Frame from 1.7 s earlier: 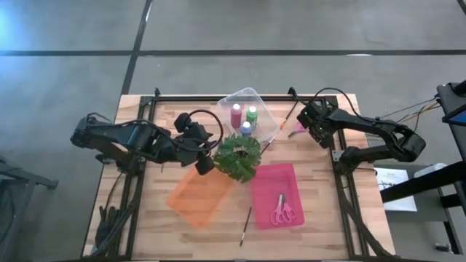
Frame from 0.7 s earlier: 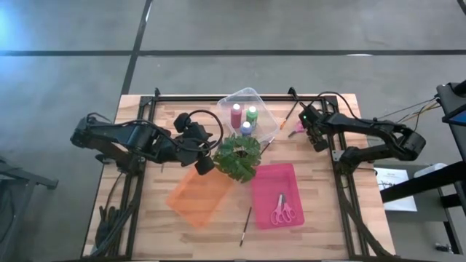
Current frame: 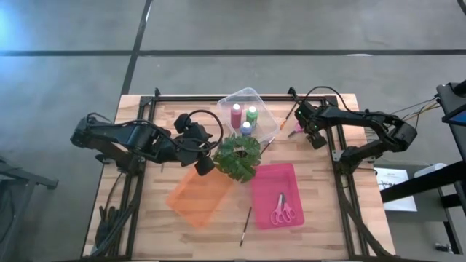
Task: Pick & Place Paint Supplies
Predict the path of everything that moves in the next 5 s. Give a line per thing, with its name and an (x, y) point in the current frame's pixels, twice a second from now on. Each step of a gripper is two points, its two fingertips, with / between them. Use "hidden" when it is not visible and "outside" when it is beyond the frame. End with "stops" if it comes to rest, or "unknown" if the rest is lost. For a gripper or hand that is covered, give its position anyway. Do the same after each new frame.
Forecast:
pink scissors: (299, 129) (299, 131) (299, 130) (299, 127) (297, 134) (291, 156) (283, 176) (275, 191) (276, 191) (272, 193) (266, 195)
robot's right gripper: (300, 132)/(304, 139) (302, 135)/(305, 139) (305, 138)/(305, 138) (305, 134)/(305, 134) (304, 119)/(304, 119) (293, 139)/(293, 139) (279, 176)/(279, 176) (270, 183)/(270, 183) (271, 182)/(271, 182) (271, 182)/(271, 182) (273, 186)/(273, 180)

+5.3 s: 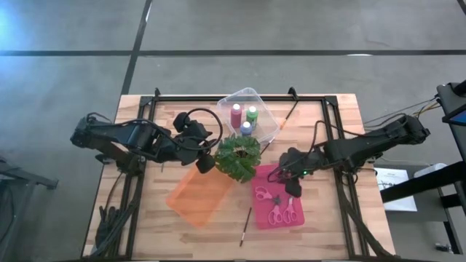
robot's right gripper: (277, 182)/(278, 176) (290, 145)/(291, 137) (295, 119)/(297, 112) (288, 105)/(294, 107) (284, 119)/(288, 125) (280, 122)/(283, 128) (278, 127)/(281, 133) (280, 125)/(283, 131) (279, 122)/(281, 128) (280, 123)/(282, 129) (280, 127)/(281, 128)

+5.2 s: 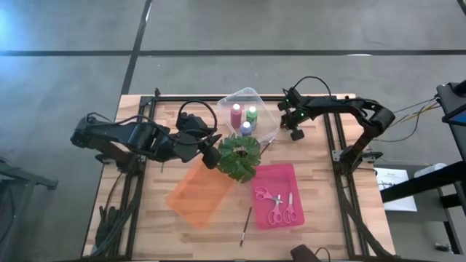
black paintbrush with orange bristles: (288, 112) (290, 104) (282, 103) (274, 103) (261, 108) (245, 111) (240, 115) (235, 117) (222, 148) (207, 186) (200, 186)
robot's left gripper: (217, 129)/(222, 134) (218, 129)/(222, 134) (219, 128)/(224, 133) (230, 128)/(234, 133) (239, 110)/(245, 120) (246, 110)/(252, 121) (250, 114)/(251, 116) (246, 116)/(247, 117) (211, 173)/(212, 174) (201, 198)/(202, 199) (193, 196)/(194, 197)
robot's right gripper: (280, 127)/(281, 127) (282, 117)/(282, 117) (276, 103)/(277, 103) (273, 116)/(273, 116) (263, 127)/(263, 127) (251, 129)/(251, 129) (252, 130)/(252, 130) (254, 136)/(254, 132) (265, 137)/(265, 127) (268, 135)/(268, 125) (269, 136)/(269, 126)

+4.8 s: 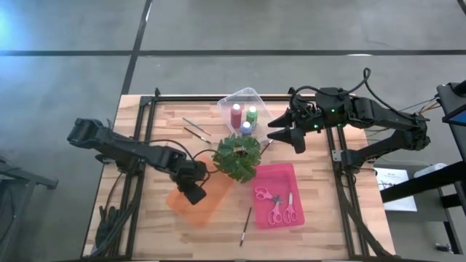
black paintbrush with orange bristles: (201, 186) (198, 186) (199, 189) (203, 194) (208, 199) stops
robot's left gripper: (195, 198)/(195, 198) (194, 193)/(194, 194) (192, 192)/(193, 192) (190, 192)/(190, 192) (189, 191)/(191, 193) (197, 187)/(199, 190) (215, 177)/(214, 180) (218, 166)/(217, 170) stops
robot's right gripper: (268, 136)/(269, 126) (268, 135)/(269, 126) (268, 136)/(269, 126) (268, 136)/(269, 126) (268, 136)/(269, 126) (268, 135)/(269, 125) (287, 129)/(294, 120) (298, 142)/(298, 129) (287, 135)/(294, 134) (283, 132)/(286, 141) (278, 129)/(279, 139)

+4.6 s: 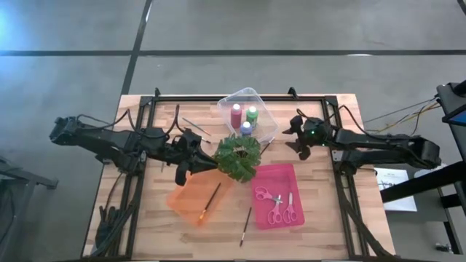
robot's right gripper: (282, 132)/(284, 141) (277, 129)/(279, 139) (267, 133)/(271, 142) (268, 135)/(272, 144) (274, 138)/(278, 147) (275, 136)/(278, 146) (275, 134)/(276, 139) (274, 137)/(274, 139) (271, 135)/(272, 137) (272, 132)/(272, 134) (268, 129)/(268, 130)

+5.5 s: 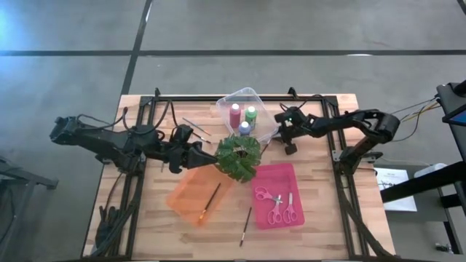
robot's right gripper: (270, 136)/(271, 138) (283, 140)/(284, 141) (281, 142)/(282, 142) (286, 149)/(286, 149) (286, 136)/(289, 129) (283, 136)/(285, 129) (276, 141)/(276, 133) (272, 144)/(272, 136) (272, 151)/(272, 143) (274, 151)/(274, 149) (278, 155)/(278, 155)

